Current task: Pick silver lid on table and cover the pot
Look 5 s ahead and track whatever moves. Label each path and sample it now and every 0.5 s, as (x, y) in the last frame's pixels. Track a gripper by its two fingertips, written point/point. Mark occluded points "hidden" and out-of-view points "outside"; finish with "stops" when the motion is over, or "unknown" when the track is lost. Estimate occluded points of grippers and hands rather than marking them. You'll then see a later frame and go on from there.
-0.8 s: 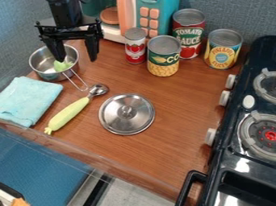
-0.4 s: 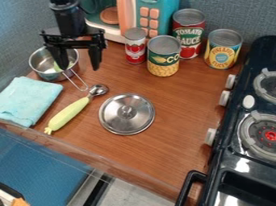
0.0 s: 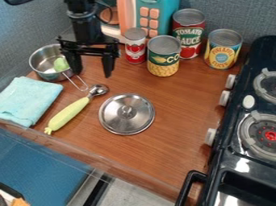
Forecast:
silver pot lid: (127, 114) (127, 114) (127, 114) (127, 114) (127, 114) (127, 114) (125, 116) (120, 95) (104, 65) (84, 54) (71, 54)
black robot gripper: (78, 74)/(107, 77) (94, 83)/(121, 91) (105, 106)/(132, 116) (107, 109)/(134, 119) (108, 107)/(136, 117) (116, 111)/(135, 118) (120, 116)/(131, 119) (116, 95)/(124, 96) (98, 64)/(108, 64) (78, 54)/(88, 53) (66, 53)/(76, 52)

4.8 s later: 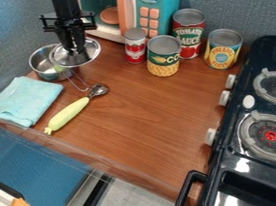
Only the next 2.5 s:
silver pot lid: (75, 52) (65, 56) (56, 59) (52, 60) stops
black robot gripper: (70, 52)/(80, 51) (60, 55)/(70, 54) (50, 58)/(59, 58) (45, 58)/(59, 57) (44, 56)/(64, 54) (43, 54)/(69, 51)

